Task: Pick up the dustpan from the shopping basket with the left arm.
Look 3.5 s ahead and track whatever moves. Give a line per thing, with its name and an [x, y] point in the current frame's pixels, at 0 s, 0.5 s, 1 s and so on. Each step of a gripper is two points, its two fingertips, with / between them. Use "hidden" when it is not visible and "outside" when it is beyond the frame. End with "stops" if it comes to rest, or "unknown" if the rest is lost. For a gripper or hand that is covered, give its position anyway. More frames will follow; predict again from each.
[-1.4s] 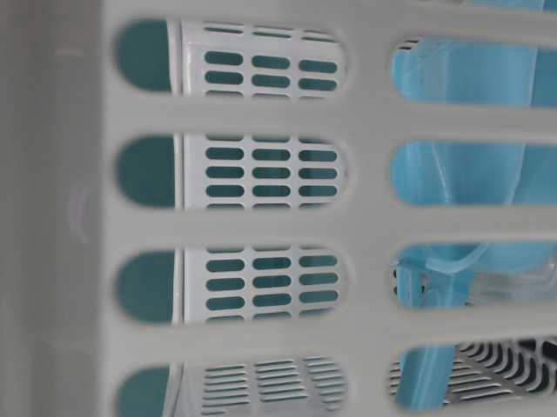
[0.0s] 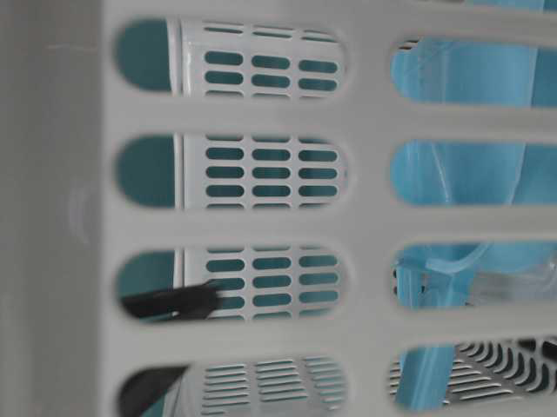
black robot gripper: [218, 285]/[218, 304] [447, 295]/[431, 325] [444, 318]/[466, 342] outside outside outside outside outside

